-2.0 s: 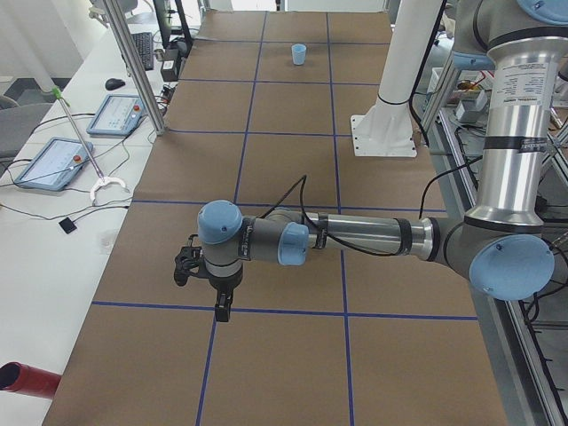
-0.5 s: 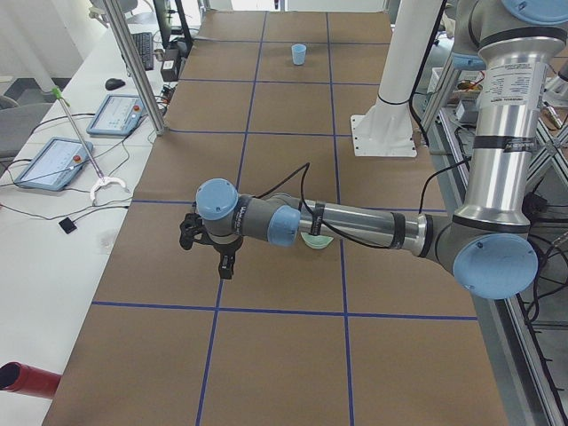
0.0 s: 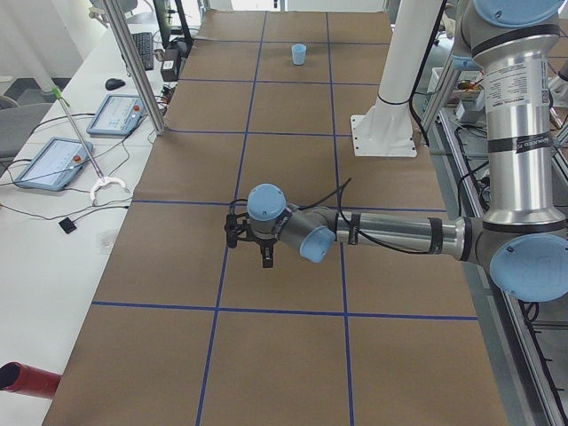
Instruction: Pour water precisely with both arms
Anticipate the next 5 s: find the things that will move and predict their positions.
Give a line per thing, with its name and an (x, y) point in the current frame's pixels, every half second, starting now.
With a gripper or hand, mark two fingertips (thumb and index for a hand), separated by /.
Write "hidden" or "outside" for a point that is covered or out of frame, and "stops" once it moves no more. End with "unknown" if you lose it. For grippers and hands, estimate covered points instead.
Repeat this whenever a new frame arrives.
pale green bowl: hidden hidden hidden (317, 237) (317, 237) (317, 237) (317, 237) hidden hidden (265, 115) (266, 118)
robot's left gripper: (269, 260)/(267, 233) (297, 259)/(295, 232) (312, 250)/(309, 226) (319, 248)/(316, 227) (321, 248)/(320, 236) (324, 245)/(323, 243) (324, 240)/(324, 240) (324, 219)/(324, 218) (303, 177)/(303, 176) (279, 131)/(279, 131) (273, 128)/(273, 127)

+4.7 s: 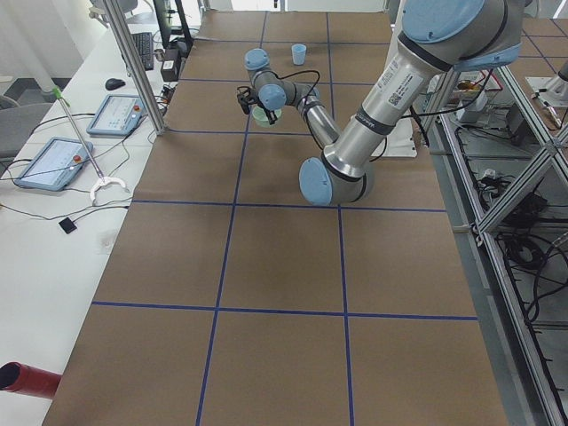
pale green bowl: (265, 115) (267, 121) (269, 126) stops
robot's left gripper: (273, 124)/(273, 124) (275, 132)/(275, 131) (276, 136)/(276, 135) (263, 127)/(258, 113) (259, 131)/(252, 114) (271, 159)/(266, 143) (276, 166)/(271, 149) (277, 165)/(272, 149) stops
robot's right gripper: (277, 7)/(277, 0) (276, 7)/(276, 0) (275, 6)/outside (274, 6)/outside (279, 7)/(280, 0) (289, 12)/(291, 5) (296, 25)/(299, 17) (298, 30)/(301, 21) (303, 42)/(307, 33) (306, 46)/(311, 36) (307, 50)/(312, 40)

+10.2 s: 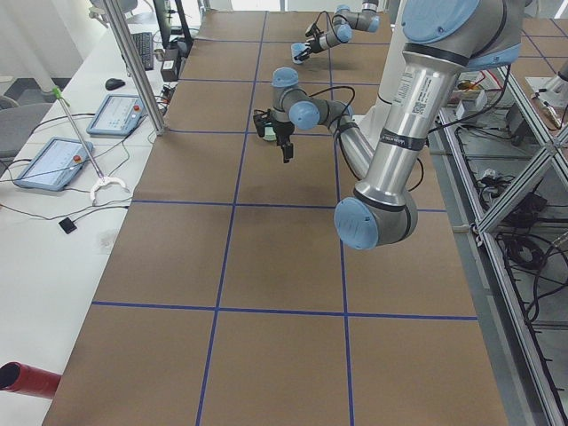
light blue cup: (298, 53) (295, 52) (292, 51) (287, 50) (279, 49) (275, 53) (275, 64) (275, 75) (274, 77) hidden hidden
robot's left gripper: (286, 162)/(280, 146) (289, 161)/(282, 145) (290, 160)/(283, 145) (290, 159)/(283, 143) (290, 157)/(283, 141) (290, 156)/(283, 140) (284, 154)/(281, 138) (277, 174)/(279, 157) (275, 183)/(278, 166) stops
robot's right gripper: (295, 57)/(300, 48) (293, 56)/(298, 47) (290, 54)/(294, 47) (282, 53)/(286, 45) (276, 52)/(278, 44) (275, 56)/(272, 48) (276, 72)/(270, 64) (278, 85)/(270, 76) (279, 95)/(270, 86) (284, 102)/(274, 93) (282, 107)/(272, 98)

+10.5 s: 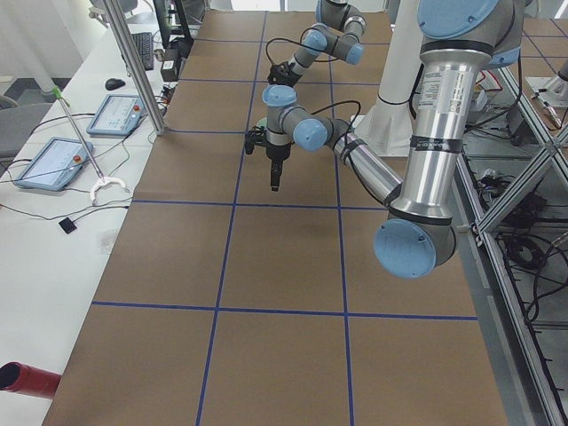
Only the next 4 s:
light blue cup: (270, 95) (265, 69) (261, 43) (262, 33) (267, 36) (270, 42) (272, 46) (273, 48) (276, 51)
hand on the left: outside outside outside outside (30, 18)/(27, 22) (27, 30)/(25, 35) (21, 45)/(19, 50) (15, 58)/(12, 63) (22, 71)/(22, 77)
hand on the right: outside outside outside outside (58, 27)/(63, 34) (58, 35)/(64, 41) (67, 42)/(72, 48) (81, 46)/(84, 51) (85, 43)/(87, 49)
robot's right gripper: (277, 103)/(268, 91) (266, 69)/(263, 58) (261, 42)/(260, 32) (261, 41)/(262, 33) (265, 41)/(267, 33) (269, 47)/(270, 39) (272, 52)/(272, 43) stops

